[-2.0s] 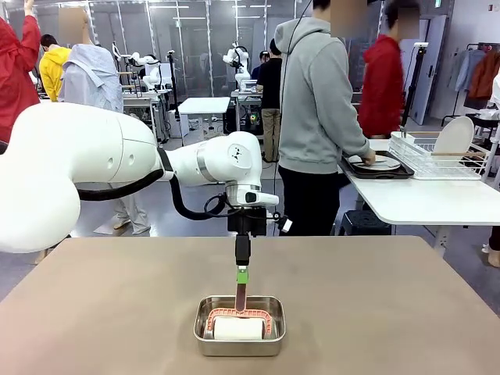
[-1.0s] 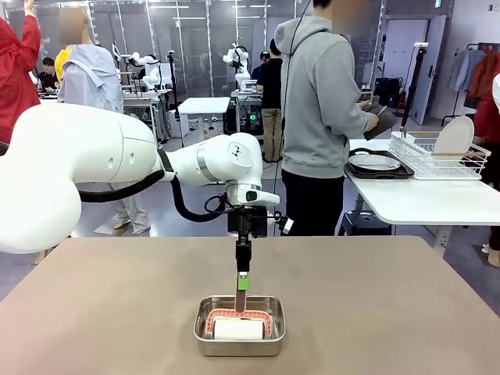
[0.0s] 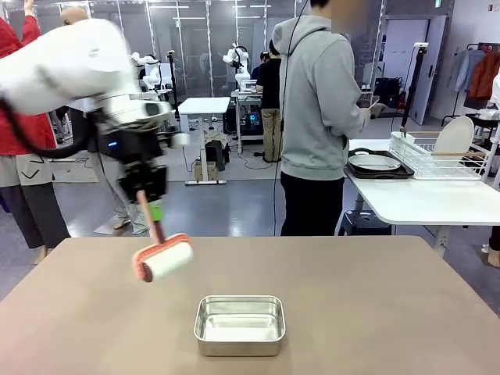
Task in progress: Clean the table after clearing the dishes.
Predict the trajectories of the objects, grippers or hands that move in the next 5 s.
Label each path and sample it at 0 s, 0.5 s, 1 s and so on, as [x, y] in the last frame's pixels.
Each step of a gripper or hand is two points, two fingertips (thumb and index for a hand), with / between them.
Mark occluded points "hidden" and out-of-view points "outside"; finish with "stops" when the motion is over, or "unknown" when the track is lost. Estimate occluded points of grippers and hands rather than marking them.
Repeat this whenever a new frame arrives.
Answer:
pink lint roller: [159, 247] [137, 256] [137, 258] [163, 271] [179, 272] [182, 275] [163, 274] [119, 273] [70, 271] [35, 257] [27, 241]
dark dish cloth: [373, 112] [373, 109] hidden [352, 123] hidden [367, 127] [368, 121] [370, 120] hidden hidden [356, 125]
metal utensil: [373, 105] [370, 98] [402, 98] [405, 136] [403, 141] stops
metal utensil: [377, 165] [377, 165] [377, 165] [377, 165] [376, 159] [374, 130] hidden [370, 116] [389, 107] [405, 111] [403, 133]
hand on the left: [368, 109]/[370, 114] [364, 107]/[366, 112] [410, 99]/[412, 105] [411, 136]/[408, 141] [383, 156]/[380, 161] [373, 130]/[374, 135] [365, 117]/[367, 122] [363, 116]/[365, 120] [386, 107]/[388, 111] [410, 106]/[410, 111] [405, 132]/[402, 138]
robot's left gripper: [163, 218]/[157, 219] [126, 235]/[119, 238] [127, 235]/[120, 238] [153, 254]/[147, 258] [168, 256]/[163, 260] [175, 258]/[170, 263] [151, 258]/[146, 263] [106, 259]/[101, 263] [56, 257]/[51, 261] [15, 237]/[9, 240] [8, 223]/[2, 226]

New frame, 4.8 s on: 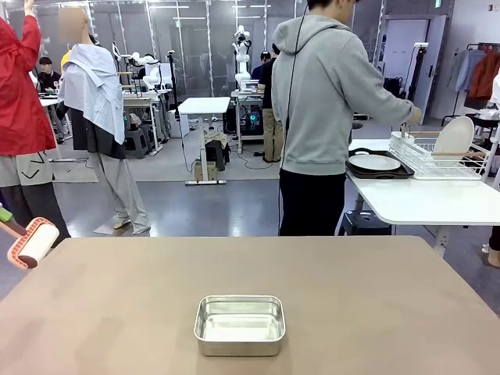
pink lint roller: [26, 238] [29, 244] [33, 240] [89, 213] [150, 215] [194, 242] [219, 263] [234, 280] [236, 298] stops
white plate: [374, 162] [374, 162] [369, 158] [372, 150] [379, 145] [384, 142] [396, 135] [414, 125] [441, 124] [438, 138] [439, 139]
dark dish cloth: [356, 125] hidden hidden [386, 139] [381, 141] [373, 145] [368, 146] [364, 145] [351, 138] hidden [346, 138]
hand on the left: [412, 120]/[408, 125] [396, 151]/[392, 157] [386, 162]/[382, 168] [380, 146]/[377, 153] [378, 136]/[376, 145] [379, 137]/[378, 145] [396, 129]/[395, 137] [423, 116]/[421, 123] [451, 109]/[450, 117] [448, 124]/[446, 133] [402, 150]/[398, 160]
robot's left gripper: [6, 218]/outside [11, 228]/[5, 231] [10, 225]/[4, 228] [66, 174]/[63, 174] [177, 197]/[179, 192] [210, 232]/[213, 225] [210, 229]/[213, 223] [232, 257]/[235, 251] [239, 278]/[240, 273] [237, 284]/[238, 273] [238, 280]/[239, 265]

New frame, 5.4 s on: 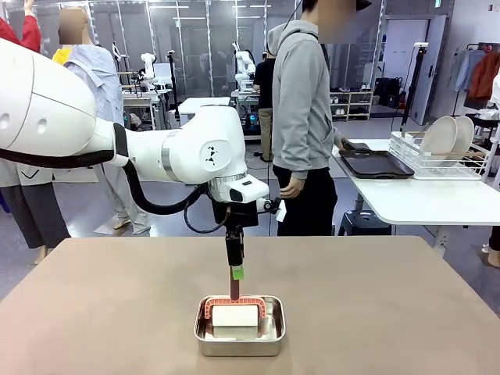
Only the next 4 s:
hand on the left: [281, 190]/[283, 198] [315, 189]/[315, 194] [314, 191]/[313, 196] [254, 206]/[252, 212] [211, 215]/[208, 223] [206, 223]/[204, 230] [218, 228]/[215, 237] [212, 230]/[209, 238] [201, 230]/[198, 238]
hand on the right: [343, 148]/[350, 145] outside outside [305, 205]/[305, 211] [296, 212]/[298, 219] [297, 223]/[299, 231] [305, 231]/[307, 238] [300, 232]/[302, 240] [290, 232]/[292, 240]
robot's left gripper: [239, 278]/[241, 258] [239, 279]/[241, 259] [238, 270]/[238, 251] [195, 199]/[185, 202] [81, 187]/[76, 208] outside outside stops

